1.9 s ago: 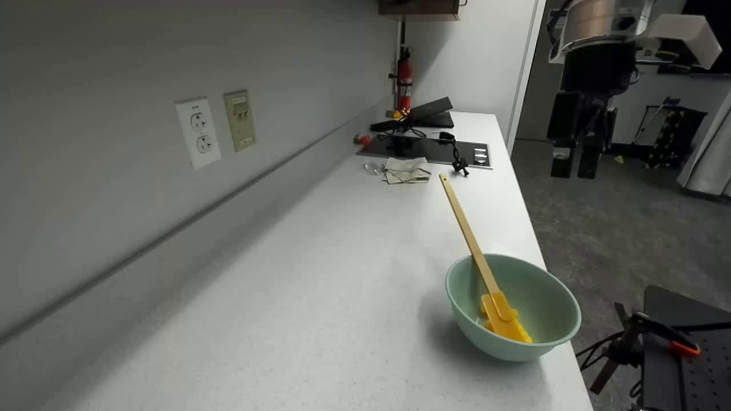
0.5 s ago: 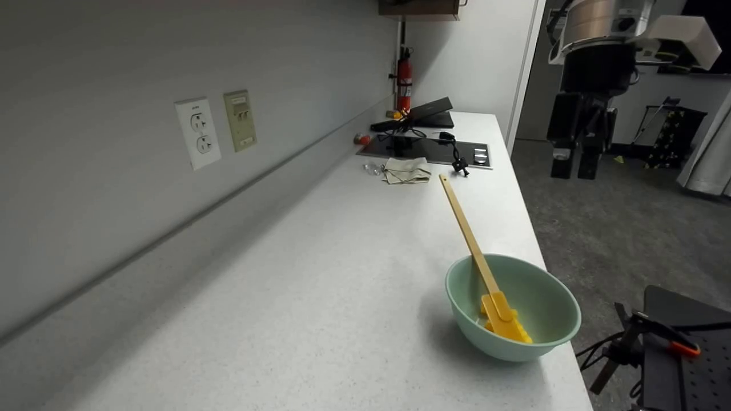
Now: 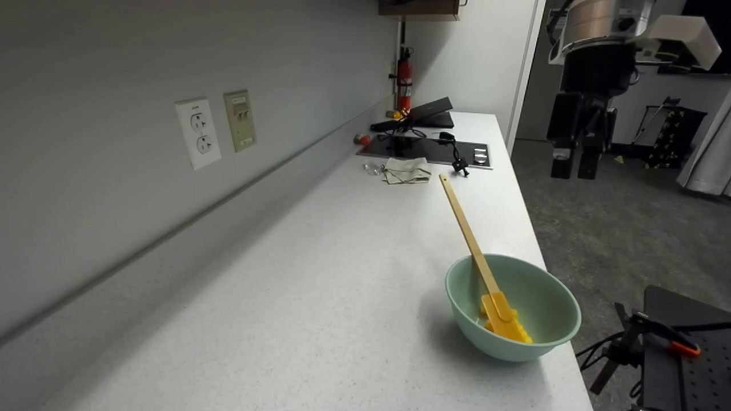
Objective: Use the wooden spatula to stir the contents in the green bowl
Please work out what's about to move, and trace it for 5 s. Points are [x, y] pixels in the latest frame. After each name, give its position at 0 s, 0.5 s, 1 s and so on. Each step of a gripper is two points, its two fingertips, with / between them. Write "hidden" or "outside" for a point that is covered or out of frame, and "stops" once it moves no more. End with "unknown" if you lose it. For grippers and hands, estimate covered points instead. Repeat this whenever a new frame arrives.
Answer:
gripper: [586, 178]/[562, 179] [586, 178]/[562, 179] [586, 181]/[561, 182] [569, 183]/[544, 185] [538, 186]/[513, 190] [489, 175]/[454, 177] [488, 177]/[451, 179] [481, 180]/[443, 182] [469, 190]/[429, 193] [459, 197]/[426, 198] [444, 203]/[435, 204]

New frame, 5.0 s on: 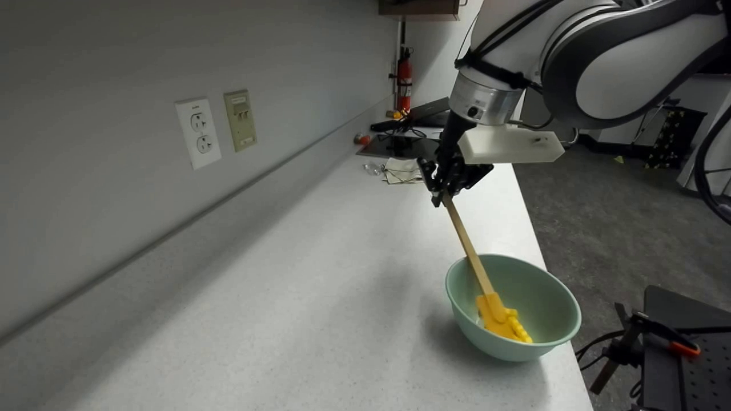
wooden spatula with yellow head: [479, 269] [471, 265] [479, 260] [486, 255] [480, 250] [470, 252] [463, 261] [459, 247] [474, 259] [489, 270] [485, 273]
green bowl: [513, 307] [513, 307] [513, 307] [513, 307] [513, 307] [513, 307] [513, 307] [513, 307] [512, 309] [512, 311] [527, 317]
yellow toy fries: [506, 324] [505, 325] [507, 320] [508, 314] [494, 310] [486, 313] [489, 317] [488, 315] [488, 319] [488, 323] [498, 326]
gripper: [444, 203]/[435, 204] [440, 201]/[436, 201] [440, 191]/[436, 191] [446, 188]/[442, 189] [430, 174]/[427, 175] [426, 174]/[423, 175] [420, 188]/[417, 188] [418, 158]/[415, 158] [429, 144]/[426, 145] [438, 196]/[435, 197] [431, 204]/[428, 205]

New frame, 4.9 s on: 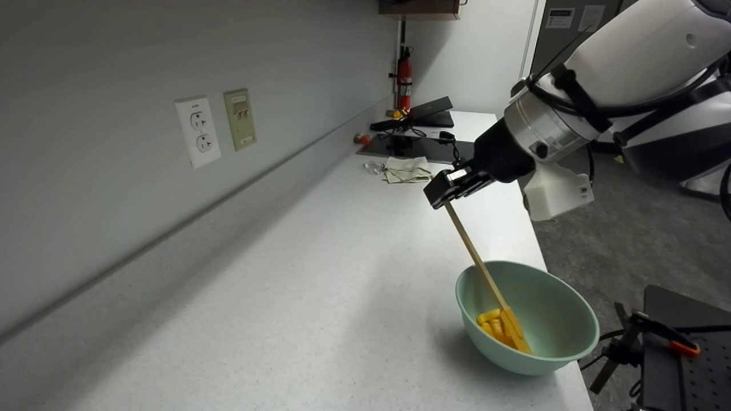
wooden spatula with yellow head: [487, 276] [473, 255] [470, 255] [469, 257] [467, 260] [465, 265] [465, 293] stops
gripper: [432, 207]/[429, 208] [423, 177]/[420, 178] [424, 177]/[422, 179] [418, 187]/[416, 188] [401, 157]/[398, 157] [405, 157]/[402, 158] [409, 124]/[406, 125] [430, 193]/[427, 194] [427, 208]/[424, 209] [432, 196]/[429, 197] [450, 174]/[440, 175]

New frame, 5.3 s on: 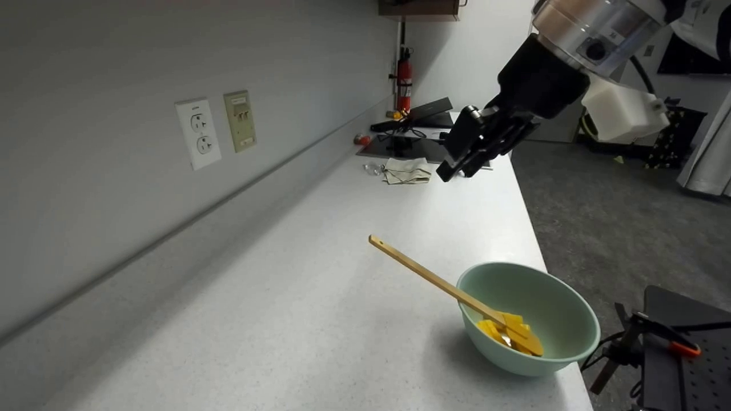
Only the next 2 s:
gripper: [464, 171]/[442, 175] [468, 169]/[442, 173] [470, 155]/[433, 159] [483, 156]/[450, 170] [487, 155]/[454, 169]

